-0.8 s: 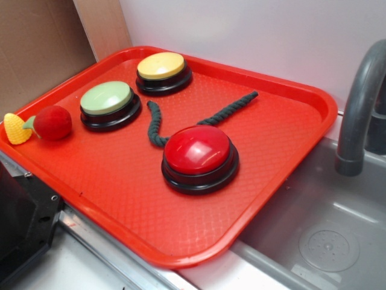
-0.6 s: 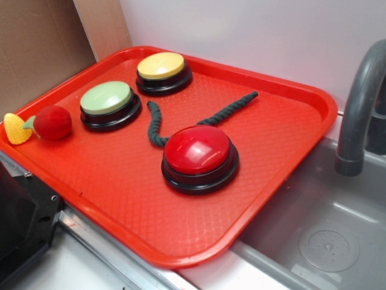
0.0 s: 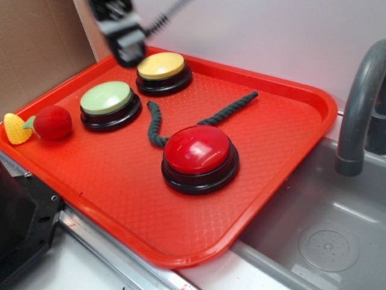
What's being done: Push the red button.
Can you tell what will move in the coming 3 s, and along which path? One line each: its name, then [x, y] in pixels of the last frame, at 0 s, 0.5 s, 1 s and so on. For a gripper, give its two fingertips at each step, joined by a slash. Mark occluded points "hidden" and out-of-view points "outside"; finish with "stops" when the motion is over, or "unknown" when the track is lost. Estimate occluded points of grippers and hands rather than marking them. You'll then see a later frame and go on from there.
robot's right gripper: [108, 35]/[126, 62] [175, 107]/[180, 146] [176, 131]/[185, 165] [181, 130]/[193, 166] [199, 133]/[212, 169] [190, 115]/[203, 152] [177, 97]/[191, 133]

